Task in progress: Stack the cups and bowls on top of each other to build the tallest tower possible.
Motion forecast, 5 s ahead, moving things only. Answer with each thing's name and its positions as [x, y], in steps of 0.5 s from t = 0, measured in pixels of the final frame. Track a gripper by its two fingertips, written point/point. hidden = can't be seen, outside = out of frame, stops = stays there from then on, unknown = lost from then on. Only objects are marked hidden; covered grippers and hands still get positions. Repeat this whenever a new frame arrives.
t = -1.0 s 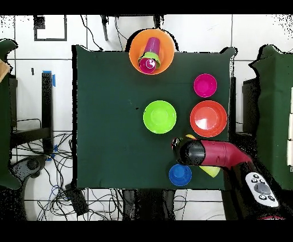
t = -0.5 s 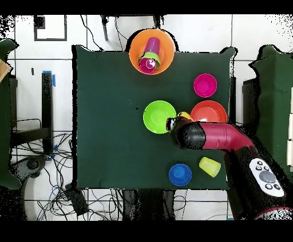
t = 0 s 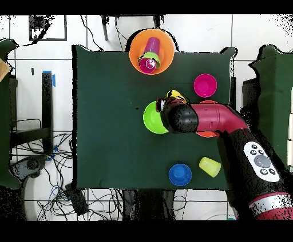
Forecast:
yellow cup: [175, 100] [166, 98] [160, 110] [158, 116] [158, 118] [158, 118] [158, 118] [158, 118] [159, 118] [162, 125] [165, 132]
green bowl: [160, 117] [160, 117] [160, 117] [160, 118] [160, 118] [160, 118] [160, 118] [160, 118] [161, 118] [164, 123] [166, 129]
gripper: [169, 101]/[169, 101] [159, 98]/[159, 98] [152, 109]/[152, 109] [146, 120]/[155, 120] [149, 126]/[158, 126] [156, 126]/[165, 126] [165, 125]/[174, 124] [172, 119]/[180, 117] [172, 120]/[180, 117] [174, 129]/[180, 127] [177, 130]/[179, 129]

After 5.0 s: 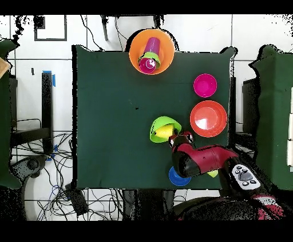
yellow cup: [165, 132] [164, 132] [166, 135] [168, 134] [167, 122] [167, 116] [168, 112] [172, 111] [181, 109] [192, 106] [203, 105]
green bowl: [166, 129] [164, 130] [165, 134] [166, 134] [167, 125] [167, 119] [168, 113] [172, 111] [181, 109] [192, 106] [203, 105]
gripper: [177, 130]/[179, 129] [177, 132]/[179, 131] [178, 140]/[179, 140] [180, 140]/[180, 140] [179, 130]/[179, 130] [182, 125]/[182, 125] [183, 119]/[183, 119] [186, 114]/[186, 114] [198, 111]/[198, 111] [209, 105]/[209, 105] [220, 103]/[220, 103]

